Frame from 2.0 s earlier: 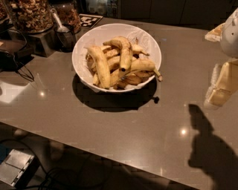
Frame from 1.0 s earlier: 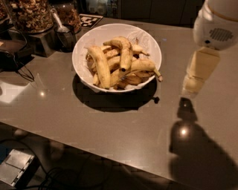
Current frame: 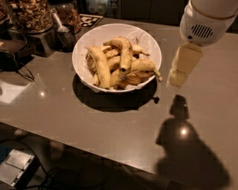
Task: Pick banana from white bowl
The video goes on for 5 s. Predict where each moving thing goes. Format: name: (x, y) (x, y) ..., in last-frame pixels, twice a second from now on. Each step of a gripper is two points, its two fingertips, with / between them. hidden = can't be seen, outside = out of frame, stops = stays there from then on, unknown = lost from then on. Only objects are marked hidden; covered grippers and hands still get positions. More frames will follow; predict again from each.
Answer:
robot gripper: (172, 88)/(186, 46) (142, 66)/(157, 22) (127, 56)/(143, 13) (113, 47)/(143, 6) (110, 45)/(148, 9) (114, 47)/(153, 17) (117, 51)/(152, 26) (122, 51)/(145, 34) (118, 53)/(144, 33) (113, 47)/(137, 28) (110, 44)/(134, 24)

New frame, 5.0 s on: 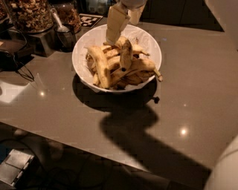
robot gripper: (110, 44)/(134, 24) (107, 41)/(131, 22) (107, 39)/(131, 21) (110, 45)/(133, 27) (114, 49)/(135, 33) (117, 50)/(135, 37) (118, 47)/(129, 39) (118, 46)/(129, 39) (118, 46)/(129, 39) (118, 47)/(130, 39) (117, 49)/(133, 37)

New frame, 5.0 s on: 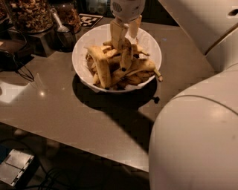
banana with blue sticker: (124, 50) (124, 50) (124, 50) (124, 50) (124, 50) (124, 50) (125, 49) (126, 48) (128, 44) (132, 39) (138, 37)
robot gripper: (117, 49)/(133, 37) (110, 50)/(139, 31) (103, 50)/(145, 24) (103, 52)/(145, 26) (105, 54)/(145, 29) (111, 53)/(139, 36) (118, 50)/(131, 43) (119, 48)/(131, 41) (121, 42)/(132, 35) (125, 36)/(137, 30) (133, 33)/(146, 28)

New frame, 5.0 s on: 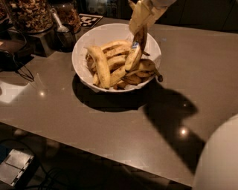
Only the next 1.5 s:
banana with blue sticker: (138, 37) (149, 40) (157, 43) (161, 45)
robot gripper: (133, 33)/(146, 28) (146, 35)/(160, 33) (153, 37)/(169, 34) (156, 38)/(172, 35)

